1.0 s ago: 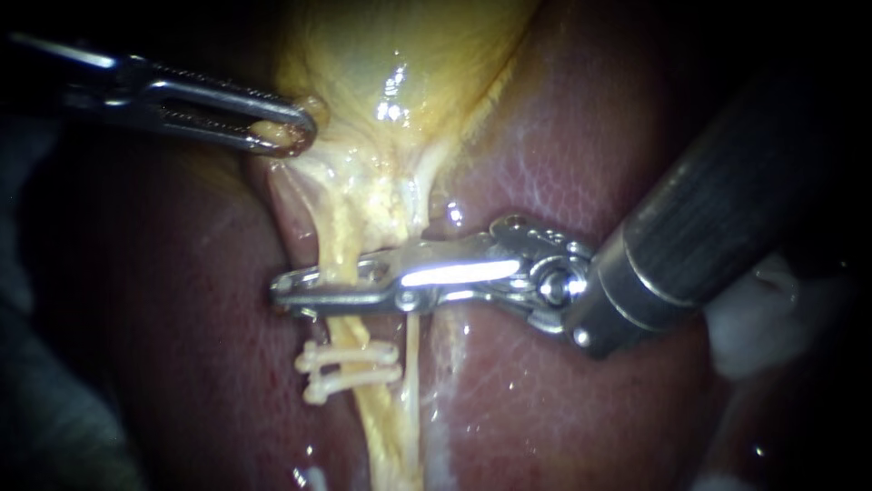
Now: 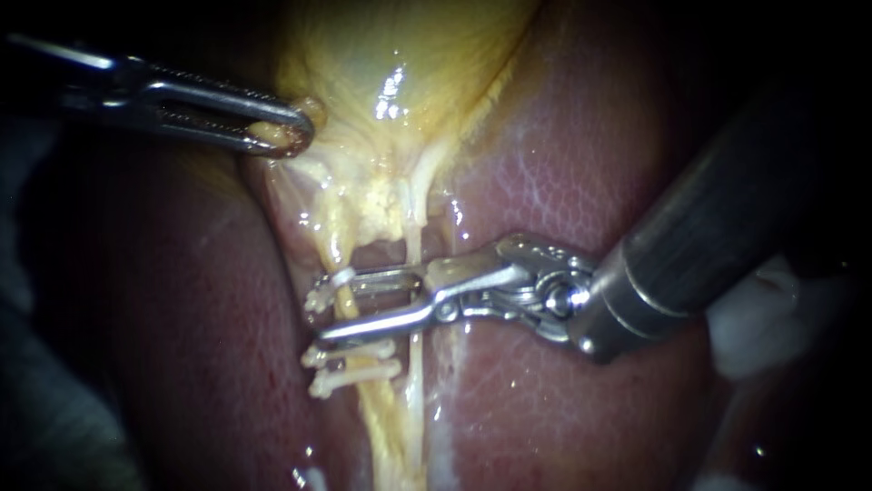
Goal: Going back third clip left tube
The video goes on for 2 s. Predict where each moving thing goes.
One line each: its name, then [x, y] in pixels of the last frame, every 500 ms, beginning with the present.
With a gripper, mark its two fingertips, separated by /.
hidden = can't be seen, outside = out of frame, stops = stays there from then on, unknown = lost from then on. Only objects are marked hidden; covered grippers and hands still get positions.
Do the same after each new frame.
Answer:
white surgical clip: [334, 284] [330, 285] [327, 286] [328, 285] [356, 301]
gallbladder with attached tubes: [398, 120] [397, 120] [396, 120] [398, 120] [417, 131]
left gripper: [309, 136]/[312, 120] [307, 136]/[310, 120] [305, 136]/[308, 120] [311, 136]/[313, 120] [360, 160]/[365, 142]
right gripper: [312, 291]/[316, 336] [375, 280]/[378, 341] [437, 269]/[440, 346] [518, 226]/[518, 312] [522, 225]/[522, 314]

